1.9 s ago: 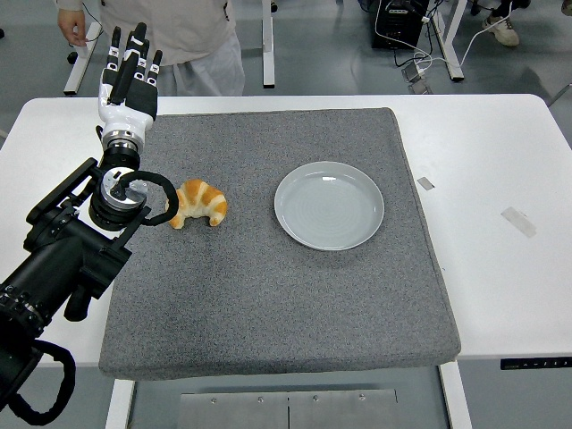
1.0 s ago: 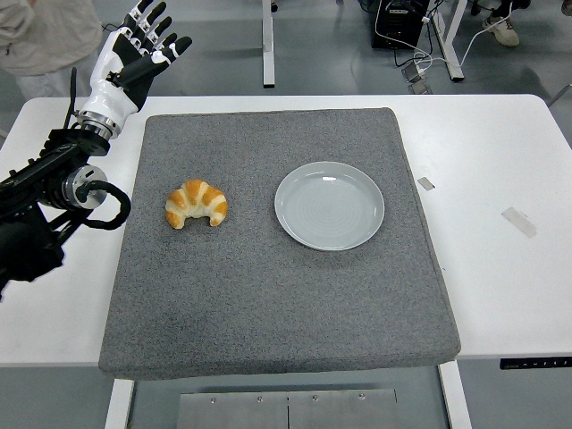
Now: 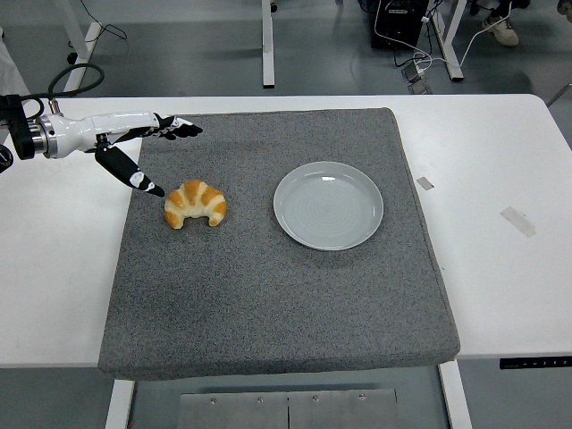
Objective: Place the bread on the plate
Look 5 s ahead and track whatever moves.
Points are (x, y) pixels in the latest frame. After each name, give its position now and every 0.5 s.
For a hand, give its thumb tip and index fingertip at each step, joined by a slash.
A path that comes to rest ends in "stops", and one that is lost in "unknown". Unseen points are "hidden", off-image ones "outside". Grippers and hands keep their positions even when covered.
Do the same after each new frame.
croissant bread: (197, 202) (197, 202) (197, 202) (197, 202) (196, 204) (195, 197) (205, 150) (232, 98) (295, 73) (303, 80) (309, 80)
five-fingered robot hand: (164, 194)/(201, 131) (174, 209)/(215, 149) (186, 220)/(228, 167) (193, 223)/(231, 182) (198, 220)/(227, 195) (201, 209)/(224, 191) (212, 162)/(235, 142) (239, 112)/(264, 91) (302, 89)/(331, 68) (310, 96)/(339, 78) (316, 95)/(345, 77)

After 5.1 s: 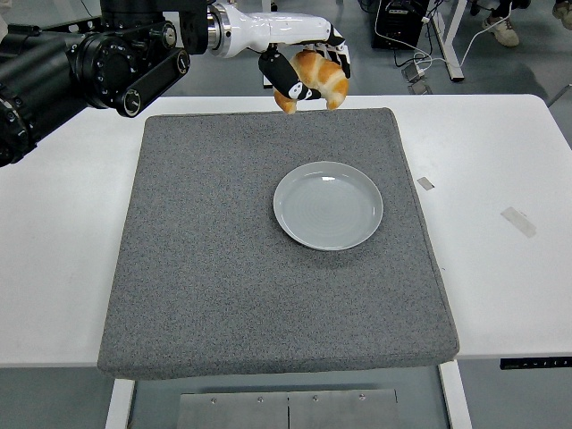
croissant bread: (312, 80) (307, 111) (322, 138) (329, 167) (317, 190) (305, 190) (303, 193) (307, 191) (321, 190) (308, 198) (308, 198)
five-fingered robot hand: (319, 95)/(348, 76) (315, 125)/(342, 106) (329, 151)/(356, 130) (336, 179)/(362, 160) (324, 203)/(349, 186) (311, 203)/(336, 186) (309, 205)/(333, 188) (308, 205)/(336, 182) (305, 205)/(345, 157) (317, 179)/(351, 110) (307, 112)/(301, 31)

